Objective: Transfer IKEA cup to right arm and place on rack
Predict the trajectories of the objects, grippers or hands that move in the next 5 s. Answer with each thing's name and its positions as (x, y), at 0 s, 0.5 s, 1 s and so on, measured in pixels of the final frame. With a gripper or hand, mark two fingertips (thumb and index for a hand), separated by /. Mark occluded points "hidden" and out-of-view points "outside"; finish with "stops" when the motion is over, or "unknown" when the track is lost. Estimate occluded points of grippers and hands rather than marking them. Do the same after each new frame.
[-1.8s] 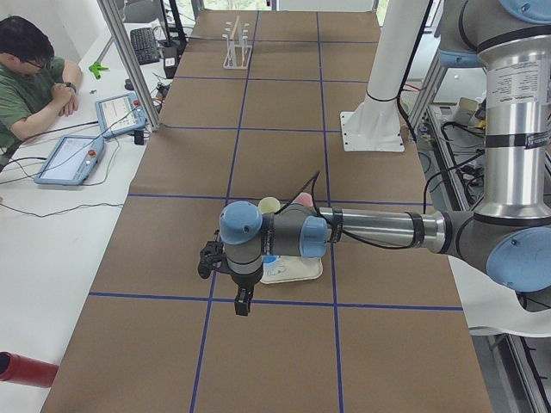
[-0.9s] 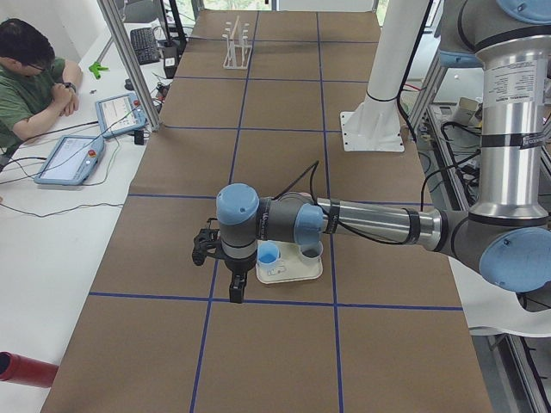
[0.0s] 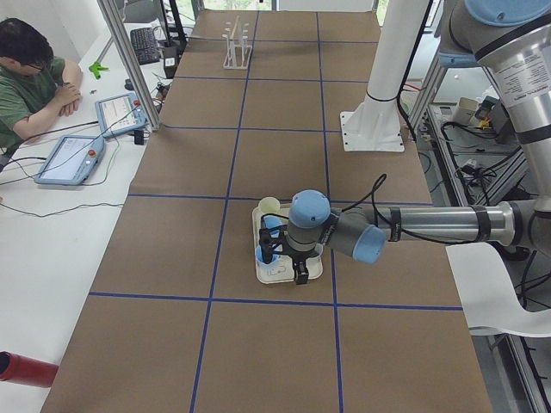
grey cup: (311, 253) (311, 253) (311, 253) (311, 253) (311, 253) (313, 253) (314, 252) (317, 251) (310, 247) (276, 238) (223, 205)
robot's left gripper: (294, 278)/(290, 249) (308, 272)/(301, 246) (311, 267)/(305, 242) (314, 267)/(309, 245) (315, 266)/(311, 247) (314, 265)/(311, 250) (314, 260)/(314, 257) (325, 252)/(325, 251) (323, 254)/(323, 253) (289, 245)/(289, 244) (222, 215)/(222, 214)

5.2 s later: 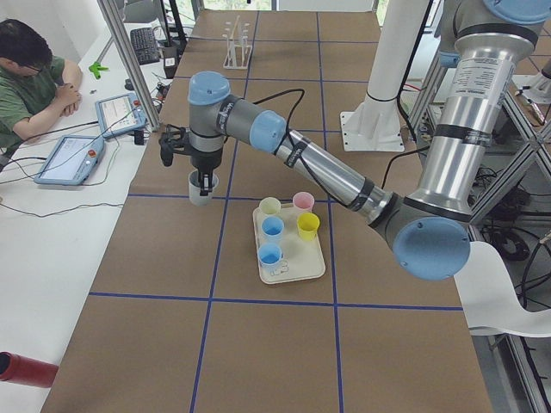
grey cup: (201, 188) (203, 145) (204, 102) (212, 76) (222, 59) (224, 54) (227, 51) (232, 49) stops
robot's left gripper: (206, 196)/(206, 196) (195, 155)/(195, 155) (206, 112)/(206, 111) (228, 76)/(227, 76) (234, 66)/(233, 66) (232, 64)/(232, 64) (237, 61)/(236, 61) (241, 59)/(241, 58) stops
robot's right gripper: (250, 5)/(249, 1) (234, 11)/(235, 8) (217, 21)/(221, 22) (214, 32)/(223, 41) (222, 35)/(231, 51) (225, 34)/(234, 53) (227, 38)/(236, 57) (228, 40)/(237, 59) (229, 42)/(238, 61) (228, 43)/(238, 62) (228, 47)/(235, 61)

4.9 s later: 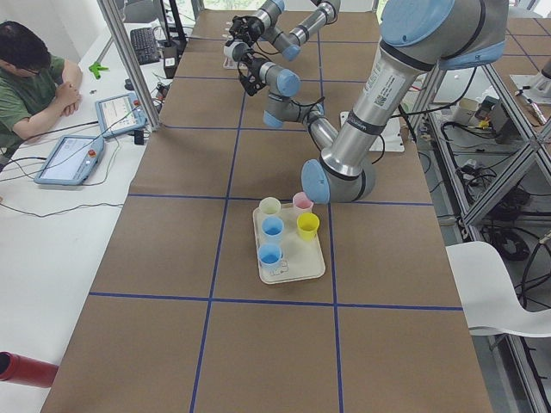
grey cup: (235, 50) (227, 41) (216, 30) (207, 20) (209, 15) (212, 11) (217, 13) (222, 14) (226, 20) (226, 22) (227, 24)
robot's left gripper: (243, 60)/(243, 59) (243, 64)/(237, 52) (235, 86)/(228, 63) (219, 122)/(214, 96) (232, 158)/(227, 133) (250, 180)/(247, 156) (254, 180)/(251, 156) stops
robot's right gripper: (228, 45)/(236, 62) (223, 41)/(229, 55) (209, 26)/(213, 37) (198, 16)/(202, 20) (200, 13)/(203, 9) (209, 10)/(212, 3) (213, 13)/(216, 6) (218, 15)/(221, 8) (222, 21)/(224, 15) (223, 23)/(225, 14) (220, 17)/(222, 8)

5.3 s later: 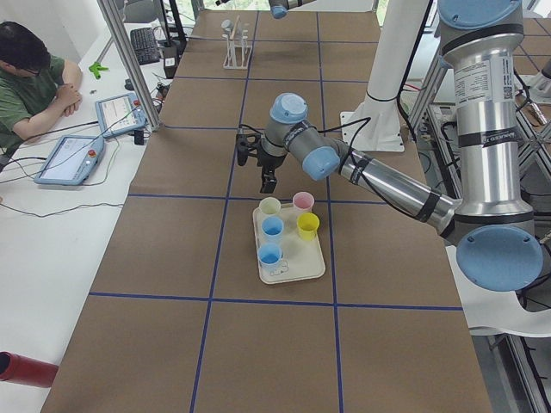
yellow cup: (307, 226) (307, 226) (307, 226) (307, 226) (307, 226) (307, 226) (308, 226) (308, 226) (309, 227) (281, 214) (250, 190)
robot's left gripper: (263, 192)/(260, 168) (288, 231)/(285, 207) (303, 236)/(298, 214) (308, 241)/(302, 219) (311, 241)/(307, 219) (312, 242)/(308, 222) (310, 241)/(308, 225) (310, 233)/(310, 232) (314, 234)/(313, 233) (300, 238)/(300, 237) (250, 194)/(250, 193)
robot's right gripper: (218, 5)/outside outside (228, 9)/(232, 14) (231, 15)/(236, 21) (232, 17)/(237, 23) (233, 19)/(237, 25) (233, 19)/(238, 25) (234, 20)/(238, 26) (234, 21)/(238, 27) (237, 26)/(241, 31) (239, 29)/(243, 35)

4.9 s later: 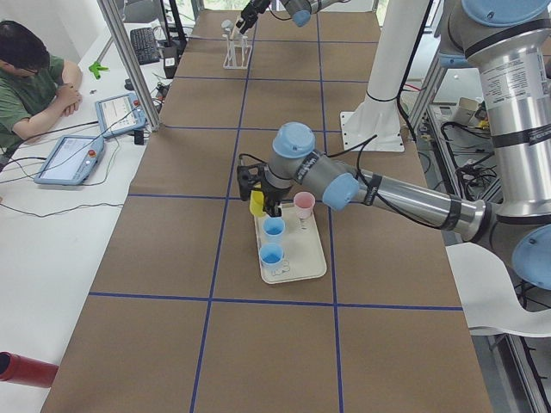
yellow cup: (260, 204) (224, 151) (228, 112) (241, 75) (249, 62) (256, 55) (262, 50) (261, 48) (254, 42) (235, 26) (222, 11)
robot's left gripper: (266, 209)/(266, 209) (227, 154)/(227, 153) (230, 110)/(230, 110) (251, 78)/(250, 78) (261, 63)/(260, 63) (265, 61)/(265, 61) (270, 57)/(269, 57) (271, 55)/(271, 55) (274, 56)/(270, 49) (276, 65)/(270, 44) (266, 83)/(261, 60)
robot's right gripper: (238, 28)/(242, 34) (239, 31)/(244, 40) (245, 36)/(251, 49) (251, 33)/(259, 51) (256, 36)/(264, 55) (256, 36)/(264, 55) (255, 39)/(263, 58) (255, 41)/(263, 59) (247, 37)/(253, 50) (229, 20)/(232, 31) (217, 7)/(221, 10)

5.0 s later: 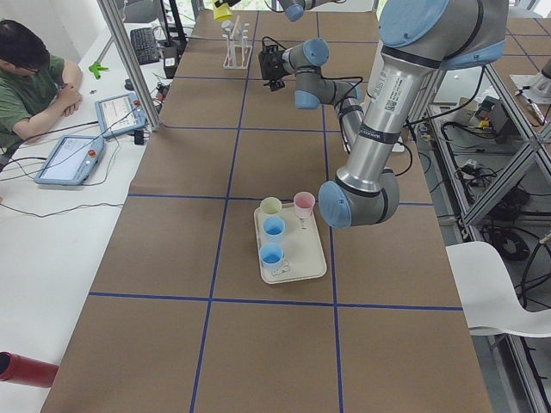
yellow cup: (222, 10) (218, 9) (219, 11) (219, 14) (220, 18) (222, 20) (224, 24) (226, 31) (227, 36) stops
hand on the left: (71, 86)/(80, 94) (71, 86)/(80, 94) (71, 86)/(80, 94) (71, 86)/(80, 94) (71, 86)/(80, 94) (71, 86)/(80, 94) (61, 81)/(69, 87) (34, 68)/(40, 68) (22, 61)/(28, 58) (40, 67)/(46, 66) (59, 73)/(65, 73)
hand on the right: (64, 105)/(63, 114) (64, 105)/(63, 114) (64, 105)/(63, 114) (64, 105)/(63, 114) (64, 105)/(63, 114) (64, 105)/(63, 114) (58, 93)/(58, 99) (45, 64)/(44, 61) (36, 45)/(35, 36) outside outside
robot's left gripper: (265, 84)/(261, 60) (254, 109)/(251, 87) (249, 125)/(248, 106) (249, 125)/(248, 106) (249, 125)/(248, 106) (250, 126)/(249, 106) (251, 126)/(249, 107) (251, 127)/(249, 108) (251, 127)/(250, 108) (255, 144)/(254, 125) (281, 186)/(280, 167)
robot's right gripper: (217, 7)/(220, 10) (213, 8)/(218, 4) (207, 18)/(212, 12) (211, 21)/(215, 14) (215, 21)/(219, 14) (218, 23)/(222, 15) (221, 26)/(224, 19) (223, 29)/(227, 21) (223, 27)/(227, 17) (216, 11)/(220, 3) (223, 0)/outside

